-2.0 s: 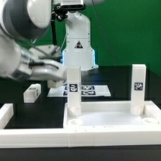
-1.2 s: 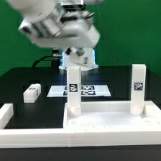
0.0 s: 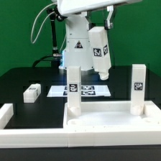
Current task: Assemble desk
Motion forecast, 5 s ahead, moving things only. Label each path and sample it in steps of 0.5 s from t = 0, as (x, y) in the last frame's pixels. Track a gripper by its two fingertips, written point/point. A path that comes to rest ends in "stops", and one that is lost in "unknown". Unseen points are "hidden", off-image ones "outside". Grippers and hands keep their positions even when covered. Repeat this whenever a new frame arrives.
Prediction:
white desk leg: (100, 52) (102, 55) (134, 59) (141, 68) (143, 76) (147, 85) (152, 90) (153, 94) (151, 97) stops
gripper: (93, 30)/(104, 28) (97, 33)/(110, 31) (127, 33)/(141, 31) (134, 41)/(148, 39) (137, 52)/(151, 50) (142, 62)/(157, 60) (145, 65)/(160, 64) (147, 69)/outside (146, 72)/(160, 71) (146, 73)/(160, 71) (138, 73)/outside

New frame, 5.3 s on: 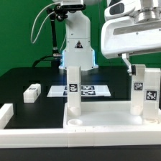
gripper: (137, 74)/outside (139, 74)/outside (132, 76)/outside (141, 77)/outside (148, 79)/outside (150, 79)/outside (147, 79)/(160, 79) (146, 79)/(156, 80) (146, 79)/(154, 81) (136, 83)/outside (139, 86)/outside

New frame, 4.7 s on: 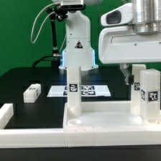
white desk leg: (150, 97) (151, 97) (152, 98) (151, 98) (151, 98) (151, 98) (153, 98) (155, 98) (153, 98) (151, 99) (151, 99)
gripper: (135, 84)/outside (142, 86)/outside (147, 86)/outside (149, 86)/(157, 89) (147, 85)/(160, 90) (137, 83)/outside (146, 84)/outside (150, 84)/outside (144, 85)/(158, 86) (153, 84)/(160, 87) (139, 85)/outside

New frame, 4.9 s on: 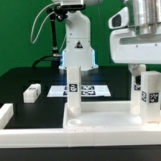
gripper: (143, 84)/outside (134, 87)/outside (135, 89)/outside (143, 88)/(158, 87) (146, 86)/(158, 88) (149, 86)/(157, 88) (136, 87)/outside (136, 88)/outside (141, 88)/outside (146, 87)/(159, 88) (155, 85)/(160, 88)

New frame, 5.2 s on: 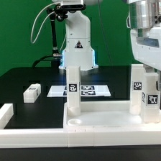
white desk leg: (151, 99) (151, 99) (151, 99) (153, 99) (151, 100) (152, 100) (152, 100) (152, 100) (152, 100) (148, 100) (133, 100)
white desk top: (113, 117) (113, 117) (113, 117) (113, 116) (113, 118) (113, 118) (113, 118) (113, 118) (113, 118) (110, 116) (100, 113)
gripper: (154, 85)/(160, 89) (142, 85)/outside (140, 88)/outside (145, 90)/outside (146, 89)/(160, 90) (153, 89)/(159, 92) (149, 89)/outside (142, 90)/outside (139, 89)/outside (143, 88)/(158, 88) (126, 88)/(139, 90)

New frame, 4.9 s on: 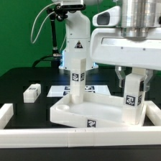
white desk leg: (132, 100) (136, 99) (138, 97) stops
white desk top: (100, 112) (102, 115) (103, 115) stops
gripper: (128, 88)/(141, 90) (123, 88)/(140, 91) (100, 53)/(130, 53) (100, 55)/(130, 55) (52, 53)/(82, 52) (32, 55)/(62, 55) (13, 74)/(40, 72) (15, 76)/(40, 74) (16, 85)/(38, 84) (17, 91)/(37, 91) (22, 95)/(38, 95)

